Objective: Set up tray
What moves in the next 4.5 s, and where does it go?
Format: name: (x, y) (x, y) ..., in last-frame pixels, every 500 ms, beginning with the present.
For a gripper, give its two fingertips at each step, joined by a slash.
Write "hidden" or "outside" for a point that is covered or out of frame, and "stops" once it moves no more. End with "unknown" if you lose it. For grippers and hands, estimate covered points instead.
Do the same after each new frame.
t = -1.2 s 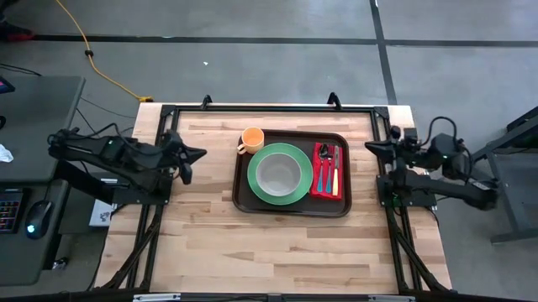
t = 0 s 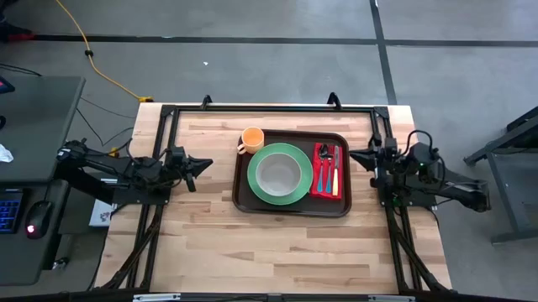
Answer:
robot's left gripper: (211, 161)/(211, 161) (212, 162)/(212, 163) (215, 172)/(215, 173) stops
robot's right gripper: (349, 153)/(349, 153) (345, 162)/(344, 161) (347, 171)/(346, 171) (342, 163)/(342, 162) (338, 164)/(338, 163) stops

